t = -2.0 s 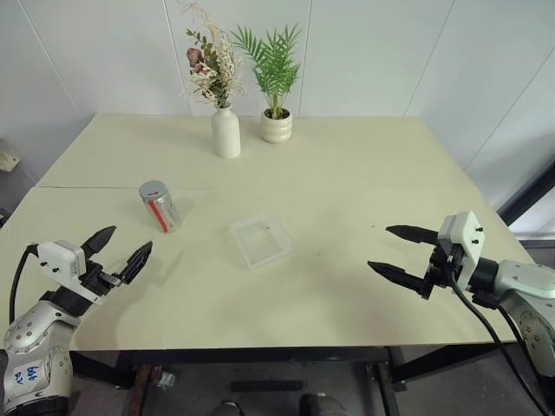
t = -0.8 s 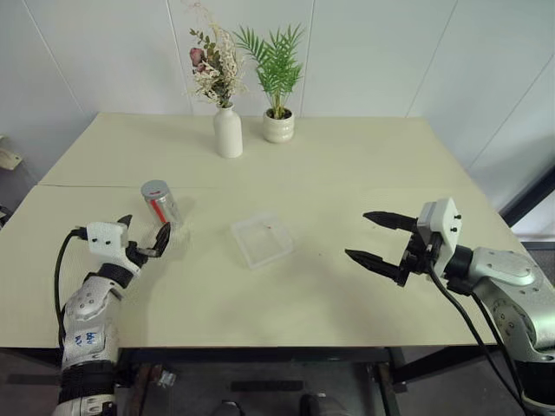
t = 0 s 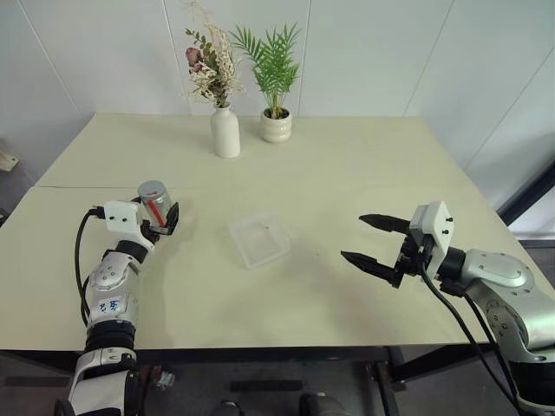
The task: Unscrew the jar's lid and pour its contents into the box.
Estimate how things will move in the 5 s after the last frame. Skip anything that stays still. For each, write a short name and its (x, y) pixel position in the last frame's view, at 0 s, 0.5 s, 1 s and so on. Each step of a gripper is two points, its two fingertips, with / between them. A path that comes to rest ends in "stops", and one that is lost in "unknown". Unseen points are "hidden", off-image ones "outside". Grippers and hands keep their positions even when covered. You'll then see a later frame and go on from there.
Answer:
silver can-shaped jar with red stripe: (160, 208) (161, 208) (167, 204) (199, 181) (257, 190) (279, 202) (281, 205) (281, 206) (282, 209) (287, 224) (289, 229)
gray round lid with red mark: (153, 190) (153, 190) (161, 186) (193, 159) (256, 166) (280, 177) (282, 182) (282, 183) (283, 185) (288, 202) (290, 207)
left gripper: (142, 196)/(178, 202) (144, 195)/(177, 201) (157, 192)/(179, 196) (193, 164)/(212, 176) (255, 172)/(270, 188) (278, 186)/(290, 206) (278, 188)/(290, 210) (278, 189)/(290, 211) (279, 191)/(292, 213) (287, 203)/(296, 230) (290, 207)/(298, 235)
right gripper: (359, 218)/(341, 252) (360, 220)/(342, 254) (360, 214)/(340, 248) (353, 177)/(325, 209) (309, 162)/(276, 185) (290, 159)/(257, 181) (283, 159)/(251, 182) (282, 162)/(254, 184) (277, 169)/(257, 189) (272, 185)/(261, 214) (270, 191)/(263, 221)

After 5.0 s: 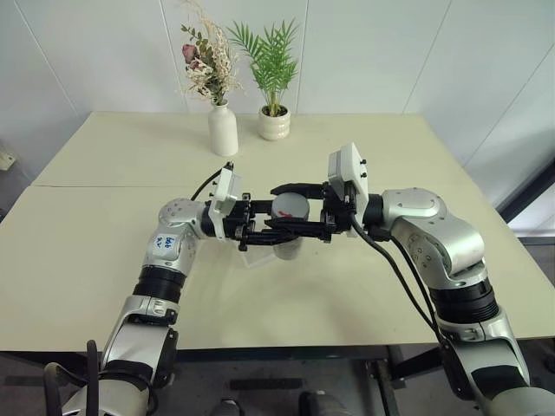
gray round lid with red mark: (290, 207) (287, 204) (285, 204) (286, 206) (286, 209) (284, 204) (284, 203) (289, 206) (292, 205) (289, 202) (283, 198)
left gripper: (290, 207)/(298, 236) (287, 205)/(296, 233) (285, 205)/(293, 233) (286, 206)/(294, 234) (286, 209)/(295, 237) (284, 205)/(293, 231) (284, 204)/(293, 230) (290, 207)/(300, 234) (292, 207)/(302, 233) (289, 204)/(299, 229) (283, 200)/(294, 224)
right gripper: (270, 192)/(264, 222) (264, 187)/(257, 228) (260, 184)/(252, 231) (259, 185)/(252, 231) (259, 179)/(252, 222) (279, 179)/(272, 221) (289, 179)/(281, 220) (268, 176)/(261, 218) (264, 173)/(256, 215) (276, 171)/(268, 214) (297, 169)/(287, 211)

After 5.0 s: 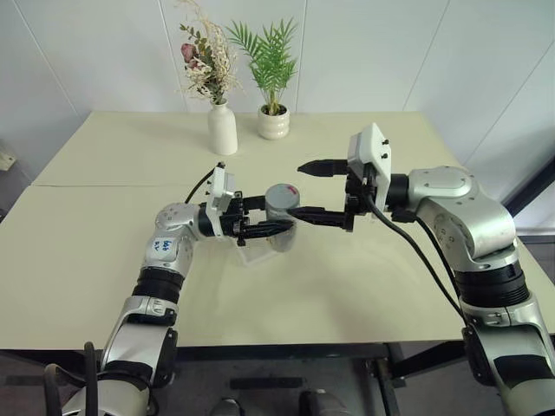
right gripper: (297, 169)/(287, 211) (283, 170)/(272, 212) (273, 171)/(263, 212) (276, 171)/(267, 213) (283, 172)/(273, 215) (292, 171)/(282, 214) (301, 170)/(291, 212) (321, 165)/(308, 205) (322, 181)/(312, 222) (309, 173)/(296, 214) (293, 169)/(279, 210)

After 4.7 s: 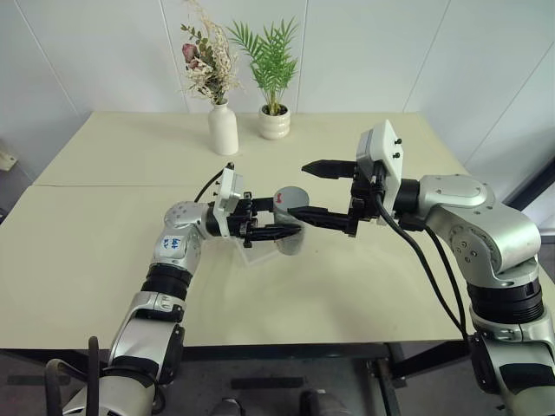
right gripper: (302, 168)/(287, 210) (288, 169)/(274, 210) (278, 169)/(265, 210) (286, 170)/(274, 211) (291, 171)/(279, 213) (286, 172)/(274, 214) (284, 175)/(272, 214) (281, 178)/(272, 212) (278, 182)/(270, 210) (276, 180)/(269, 209) (274, 178)/(268, 207)

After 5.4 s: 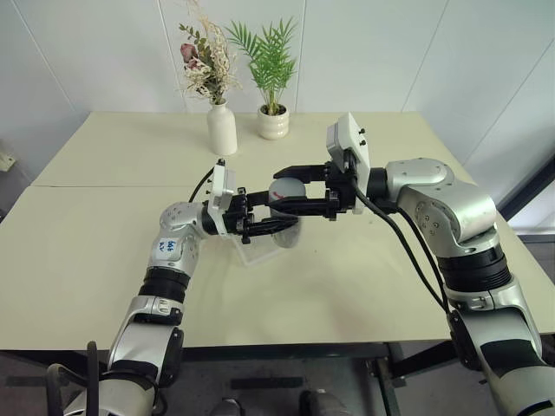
silver can-shaped jar with red stripe: (286, 216) (286, 207) (286, 206) (287, 202) (285, 198) (277, 194) (242, 192) (221, 193) (216, 190) (218, 189) (237, 171)
gray round lid with red mark: (287, 192) (286, 181) (287, 180) (314, 172) (345, 163) (368, 166) (364, 217) (362, 240) (360, 244) stops
left gripper: (286, 195)/(298, 220) (285, 185)/(298, 211) (285, 185)/(299, 209) (286, 181)/(300, 206) (284, 178)/(298, 202) (276, 176)/(290, 198) (240, 176)/(254, 193) (220, 178)/(234, 195) (217, 174)/(230, 197) (224, 173)/(231, 200) (248, 165)/(253, 179)
right gripper: (273, 176)/(267, 205) (272, 166)/(266, 195) (273, 165)/(267, 193) (302, 156)/(293, 184) (336, 147)/(323, 173) (363, 150)/(347, 173) (364, 205)/(346, 216) (365, 222)/(347, 236) (363, 209)/(346, 238) (361, 199)/(347, 238) (365, 197)/(349, 235)

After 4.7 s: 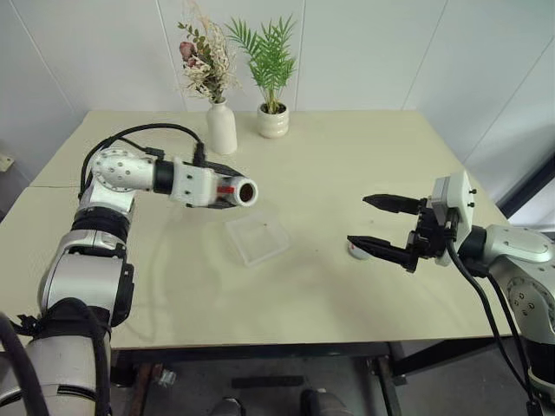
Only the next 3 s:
silver can-shaped jar with red stripe: (230, 191) (241, 158) (245, 168) (225, 139) (207, 167) (197, 209) (197, 212)
left gripper: (243, 177)/(240, 204) (251, 157)/(261, 163) (254, 169)/(264, 177) (223, 127)/(241, 144) (199, 151)/(220, 165) (188, 194)/(213, 204) (189, 198)/(219, 213)
right gripper: (362, 198)/(348, 237) (367, 197)/(349, 234) (369, 192)/(350, 229) (365, 190)/(350, 229) (365, 189)/(353, 231) (368, 186)/(357, 229) (369, 182)/(358, 225)

